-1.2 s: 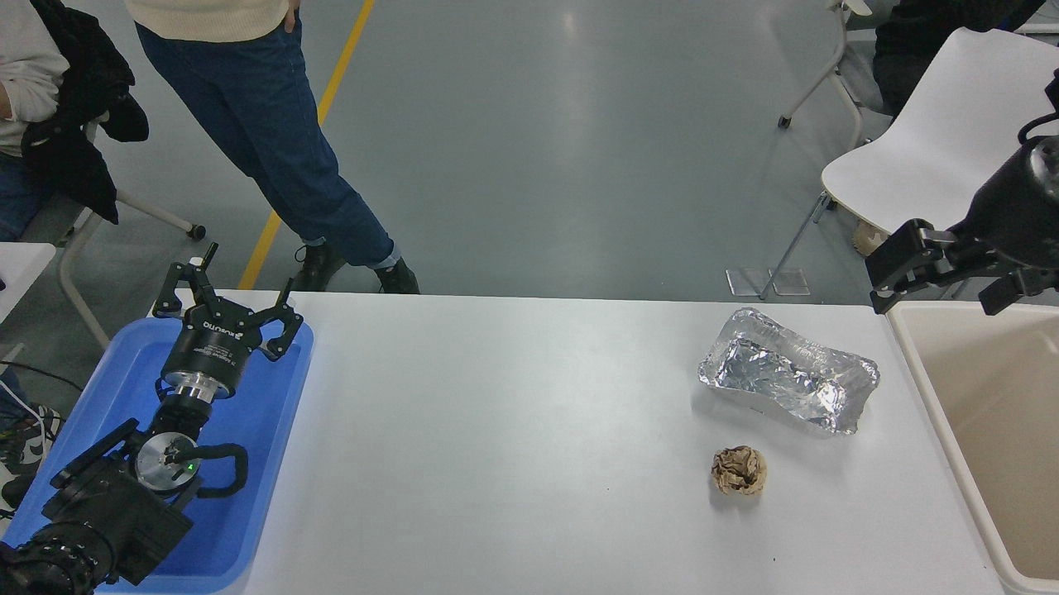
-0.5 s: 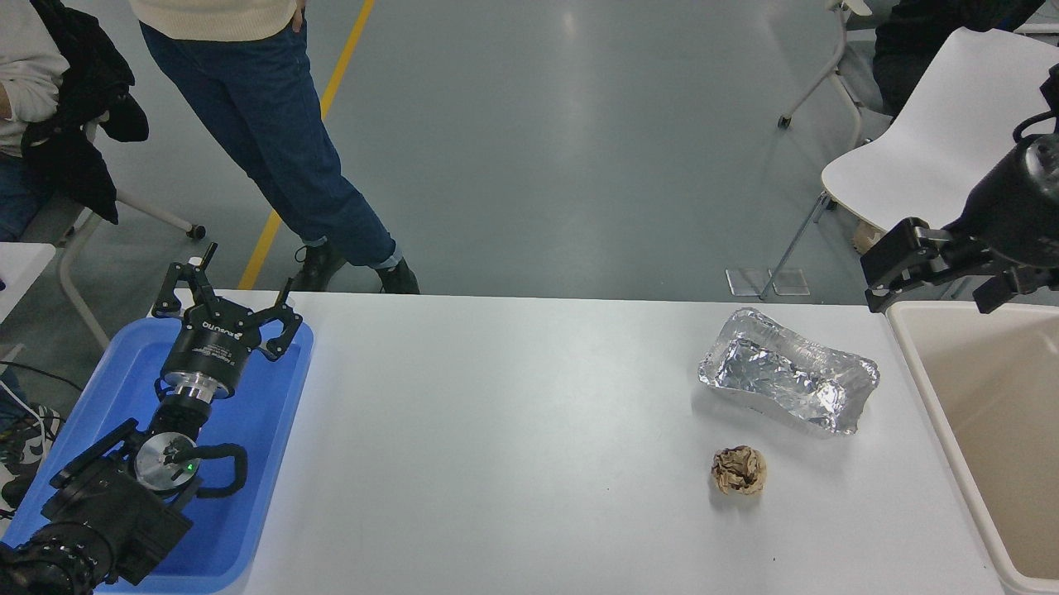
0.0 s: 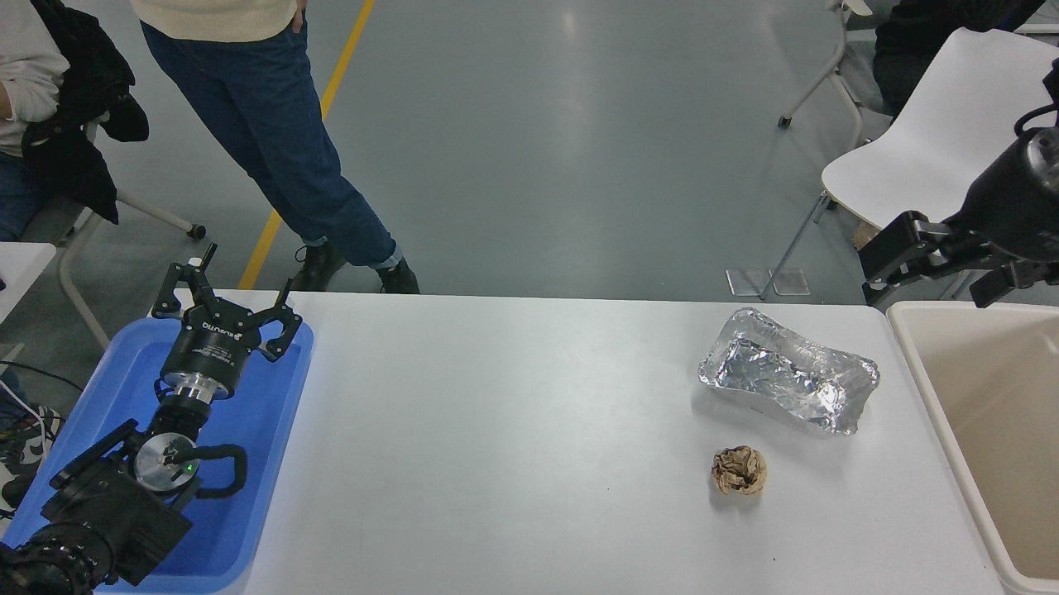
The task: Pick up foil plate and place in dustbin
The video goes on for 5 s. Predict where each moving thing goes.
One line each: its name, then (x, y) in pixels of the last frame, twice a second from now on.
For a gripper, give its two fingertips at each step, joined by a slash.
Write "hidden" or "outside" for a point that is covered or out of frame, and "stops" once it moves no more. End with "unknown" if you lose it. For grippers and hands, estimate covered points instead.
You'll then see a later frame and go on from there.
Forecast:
crumpled aluminum foil tray: (788, 372) (788, 372) (788, 372) (788, 372) (788, 372) (788, 372) (788, 372) (787, 379) (787, 383) (779, 322) (768, 228)
robot's right gripper: (879, 299)/(982, 299) (875, 297)/(976, 299) (833, 320)/(917, 337) (830, 339)/(902, 364) (826, 363)/(891, 387) (842, 385)/(907, 410) (843, 402)/(858, 408) (853, 422)/(853, 422) (868, 404)/(868, 404) (864, 361)/(864, 361) (862, 217)/(862, 217)

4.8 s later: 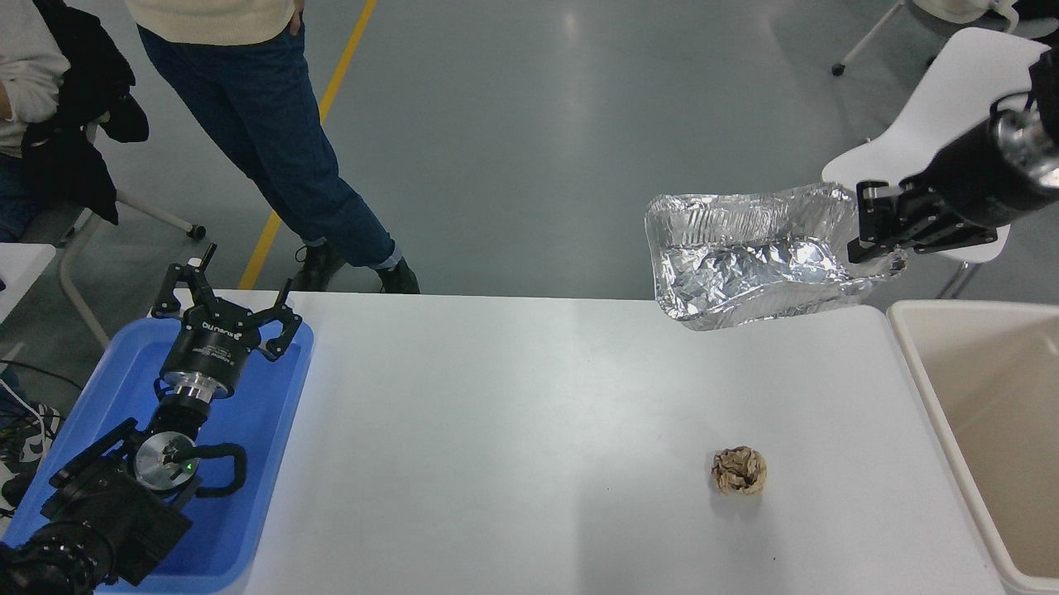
crumpled aluminum foil tray: (766, 255) (771, 191) (935, 204) (1040, 302) hidden (1057, 382) (1057, 396) (1026, 461) hidden hidden hidden
robot's right gripper: (860, 277)/(860, 277) (873, 190)/(873, 190) (1048, 215)/(1048, 215) outside outside outside outside outside outside outside (1016, 415)/outside

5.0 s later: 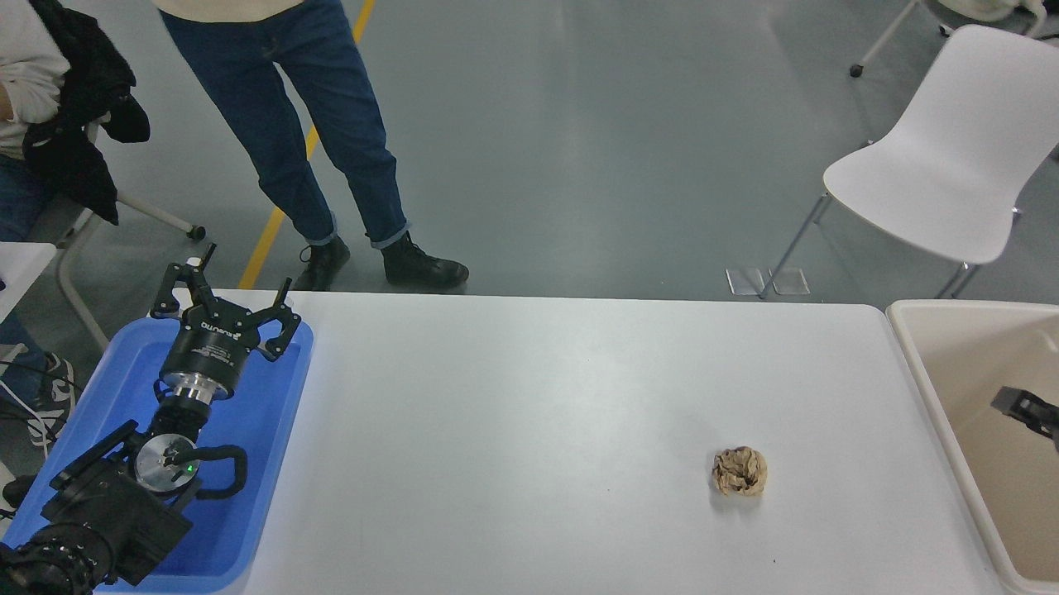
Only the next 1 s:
robot's right gripper: (1019, 415)/outside (948, 404)/(1031, 433) (878, 345)/(958, 370)

